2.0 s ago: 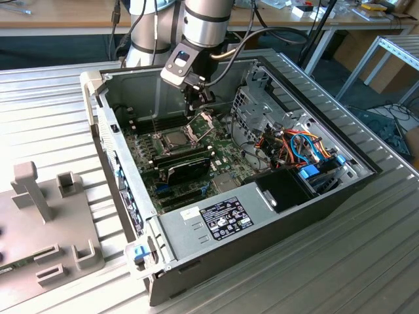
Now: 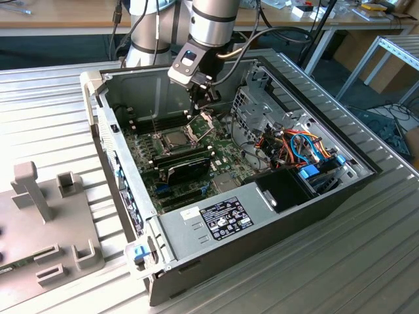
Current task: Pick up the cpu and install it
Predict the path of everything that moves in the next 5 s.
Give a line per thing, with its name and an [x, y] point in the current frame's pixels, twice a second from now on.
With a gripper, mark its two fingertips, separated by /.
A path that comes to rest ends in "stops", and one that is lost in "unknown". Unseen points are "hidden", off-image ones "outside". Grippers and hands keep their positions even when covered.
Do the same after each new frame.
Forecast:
gripper: [196, 112]/[196, 112] [196, 112]/[196, 111] [197, 111]/[196, 111] [198, 111]/[198, 111] [201, 111]/[200, 111] [201, 111]/[201, 110] [203, 110]/[203, 110] [209, 109]/[209, 109] [213, 108]/[213, 108] [217, 108]/[217, 107] [219, 110]/[219, 110]

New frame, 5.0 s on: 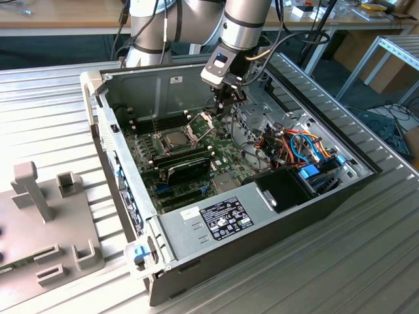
metal CPU socket retention bracket: [200, 127] [200, 127] [200, 127] [200, 127] [200, 127] [200, 127] [200, 127] [198, 126] [191, 125] [185, 128] [180, 134]
gripper: [219, 110]/[219, 110] [219, 114]/[219, 114] [219, 114]/[218, 114] [218, 115]/[218, 115] [216, 116]/[216, 116] [216, 116]/[215, 116] [215, 116]/[215, 116] [211, 117]/[210, 117] [205, 118]/[204, 118] [194, 121]/[193, 121] [193, 121]/[193, 121]

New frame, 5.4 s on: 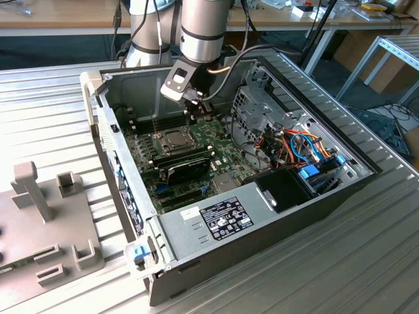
gripper: [193, 121]/[192, 121] [184, 124]/[184, 124] [177, 127]/[177, 127] [172, 131]/[172, 131] [172, 131]/[171, 131] [168, 133]/[168, 132] [167, 133]/[167, 133] [167, 135]/[167, 135] [167, 137]/[167, 137] stops

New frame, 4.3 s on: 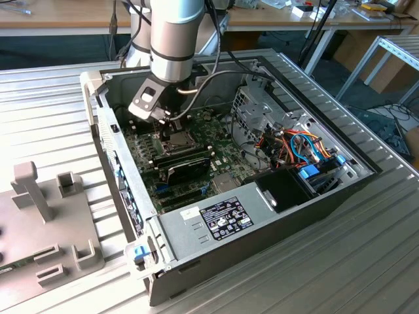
gripper: [166, 138]/[166, 138] [166, 139]/[166, 139] [166, 140]/[166, 140] [167, 131]/[167, 131] [167, 130]/[167, 130] [171, 130]/[171, 129] [175, 129]/[175, 128] [179, 128]/[179, 128] [179, 126]/[179, 126] stops

